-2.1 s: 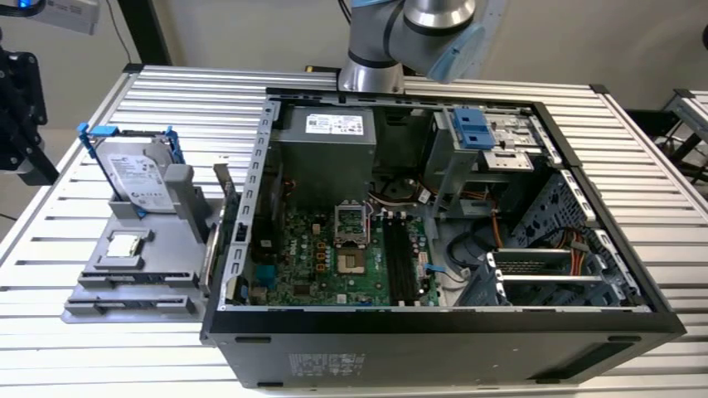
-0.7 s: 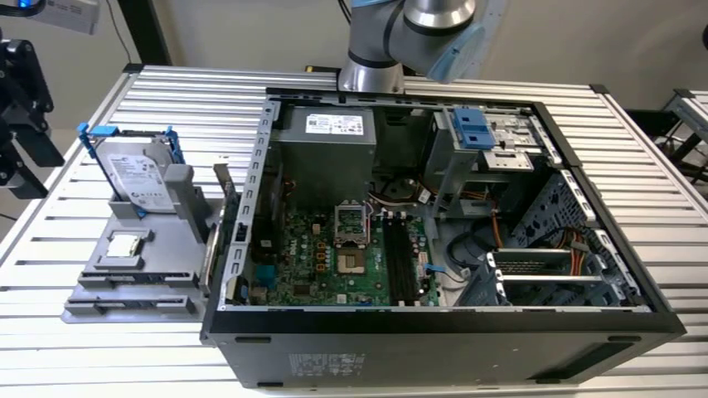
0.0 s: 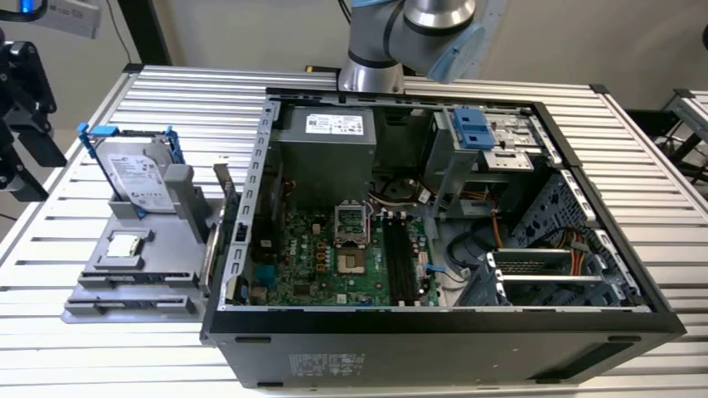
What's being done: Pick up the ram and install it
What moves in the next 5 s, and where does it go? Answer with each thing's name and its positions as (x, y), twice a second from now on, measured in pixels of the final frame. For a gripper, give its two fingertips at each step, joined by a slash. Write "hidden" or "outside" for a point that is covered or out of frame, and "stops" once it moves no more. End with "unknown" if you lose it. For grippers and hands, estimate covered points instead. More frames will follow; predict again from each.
gripper: (58, 137)/(19, 209) (63, 141)/(21, 212) (64, 143)/(23, 214) (69, 150)/(29, 221) (73, 156)/(34, 227) (76, 162)/(38, 232) (80, 169)/(42, 238) (83, 174)/(45, 243) (85, 179)/(49, 247) (87, 184)/(51, 252) (90, 189)/(54, 257)

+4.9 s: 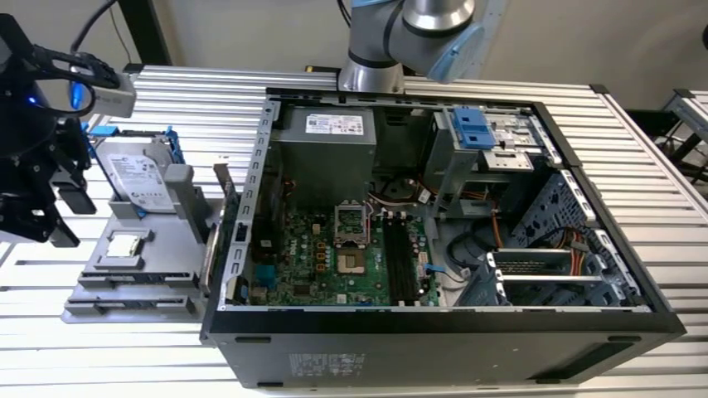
gripper: (89, 188)/(53, 256) (91, 193)/(56, 260) (93, 198)/(58, 265) (96, 202)/(61, 269) (97, 206)/(62, 273) (99, 212)/(62, 279) (102, 220)/(66, 288) (106, 226)/(71, 293) (110, 230)/(75, 297) (112, 232)/(79, 299) (115, 235)/(82, 302)

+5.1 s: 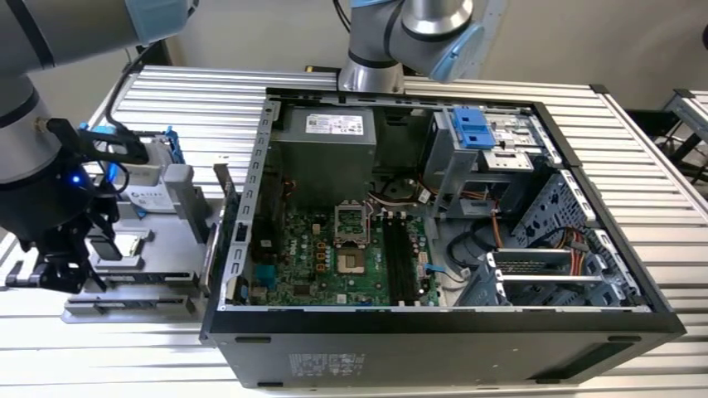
gripper: (116, 236)/(83, 302) (117, 236)/(86, 302) (119, 235)/(88, 301) (120, 238)/(90, 304) (122, 242)/(93, 307) (123, 246)/(94, 312) (124, 251)/(95, 317) (125, 255)/(96, 320) (126, 259)/(98, 324) (126, 264)/(99, 329) (127, 267)/(100, 332)

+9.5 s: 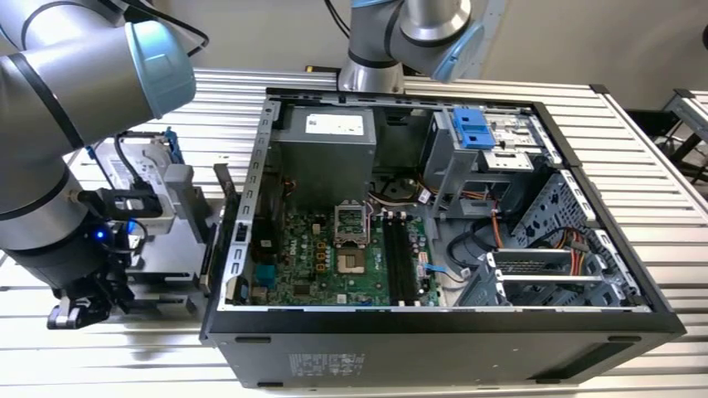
gripper: (129, 269)/(103, 334) (129, 269)/(104, 334) (129, 269)/(103, 334) (121, 304)/(121, 304) (121, 304)/(121, 304) (121, 304)/(121, 304) (120, 302)/(120, 302) (118, 301)/(118, 301) (117, 300)/(117, 300) stops

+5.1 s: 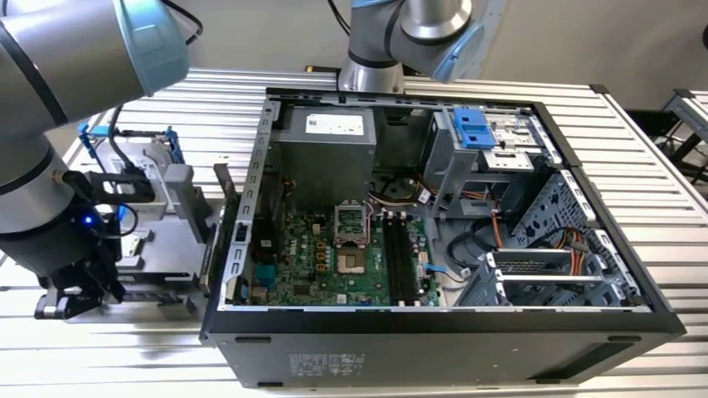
RAM stick: (123, 295) (121, 294) (120, 292) (118, 291) (117, 289) (115, 286) (113, 285) (112, 283) (110, 281) stops
gripper: (113, 295)/(113, 295) (111, 294)/(111, 294) (110, 292)/(110, 292) (109, 290)/(109, 290) (107, 289)/(107, 289) (105, 287)/(105, 287) (103, 284)/(103, 284) (101, 282)/(101, 282) (98, 280)/(98, 280) stops

